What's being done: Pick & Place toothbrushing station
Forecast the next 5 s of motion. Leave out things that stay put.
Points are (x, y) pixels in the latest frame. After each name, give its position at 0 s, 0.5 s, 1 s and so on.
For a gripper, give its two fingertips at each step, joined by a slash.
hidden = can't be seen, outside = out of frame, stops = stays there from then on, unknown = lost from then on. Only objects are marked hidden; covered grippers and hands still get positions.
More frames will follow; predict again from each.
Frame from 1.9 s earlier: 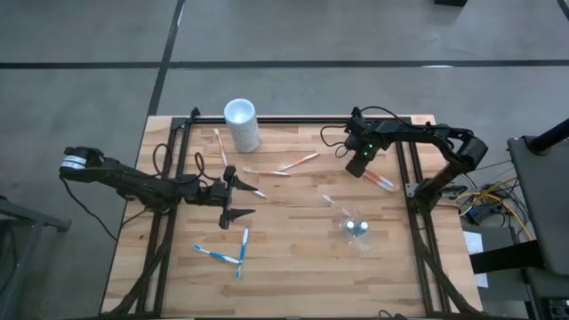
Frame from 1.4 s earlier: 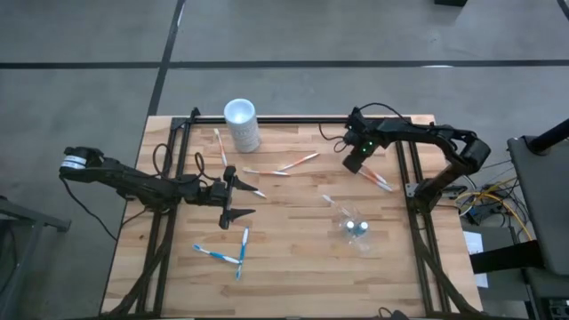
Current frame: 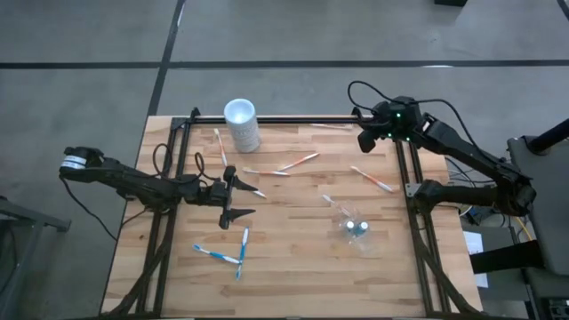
robot's right gripper: (359, 125)/(359, 124) (354, 127)/(355, 125) (349, 112)/(352, 110) (346, 125)/(350, 122) (348, 123)/(351, 119) (349, 126)/(353, 119) (347, 129)/(350, 123) (347, 130)/(349, 124) (348, 133)/(350, 128) (348, 135)/(350, 131) (348, 134)/(349, 133)

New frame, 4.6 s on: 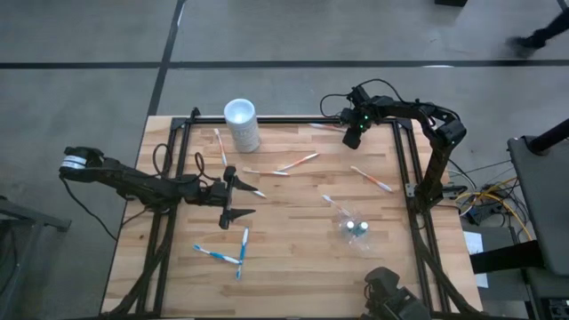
orange and white toothbrush: (329, 127) (328, 127) (328, 126) (328, 125) (332, 124) (338, 124) (342, 127) (344, 135) (345, 136) (346, 150) (345, 166)
robot's right gripper: (348, 135)/(349, 132) (348, 134)/(349, 133) (349, 133)/(349, 133) (349, 129)/(349, 129) (354, 126)/(354, 126) (359, 128)/(359, 127) (362, 133)/(362, 133) (362, 139)/(362, 139) (363, 143)/(363, 143) (367, 165)/(367, 164) (365, 184)/(365, 184)

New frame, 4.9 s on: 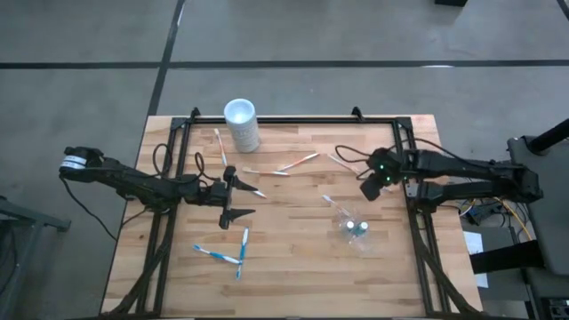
orange and white toothbrush: (346, 165) (343, 168) (339, 171) (337, 174) (338, 176) stops
robot's right gripper: (367, 181)/(367, 181) (359, 187)/(359, 187) (355, 189)/(355, 188) (356, 193)/(356, 193) (355, 196)/(355, 196) (354, 196)/(356, 195) (354, 195)/(356, 193) (353, 185)/(357, 181) (357, 180)/(362, 175) (357, 188)/(361, 182) (356, 195)/(360, 189)

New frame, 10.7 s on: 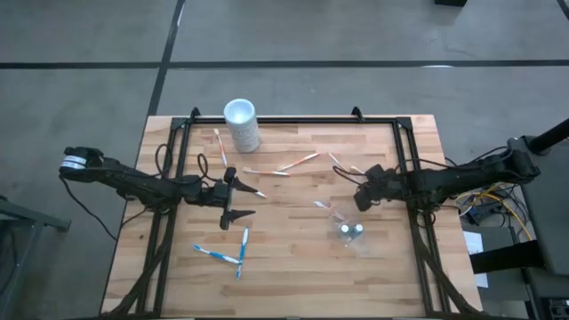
orange and white toothbrush: (343, 168) (360, 163) (365, 178) (363, 199) (366, 217) (361, 215) (354, 213) (352, 211) stops
robot's right gripper: (360, 187)/(360, 187) (383, 180)/(383, 180) (392, 191)/(392, 190) (392, 208)/(392, 208) (397, 222)/(397, 222) (389, 219)/(389, 219) (381, 219)/(381, 219) (374, 214)/(374, 214) (365, 210)/(366, 209) (364, 207)/(365, 207) (362, 208)/(366, 204)

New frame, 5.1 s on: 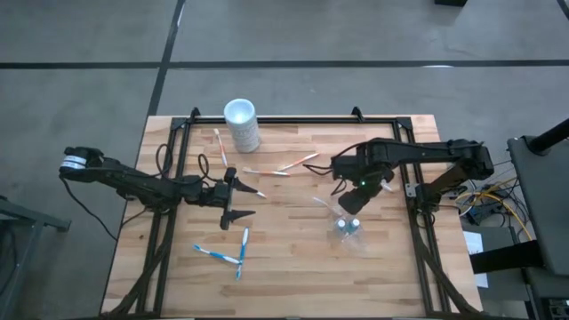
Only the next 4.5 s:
robot's right gripper: (362, 205)/(365, 201) (361, 175)/(365, 170) (361, 154)/(365, 149) (367, 158)/(372, 154) (359, 160)/(365, 154) (348, 164)/(352, 159) (349, 169)/(353, 164) stops

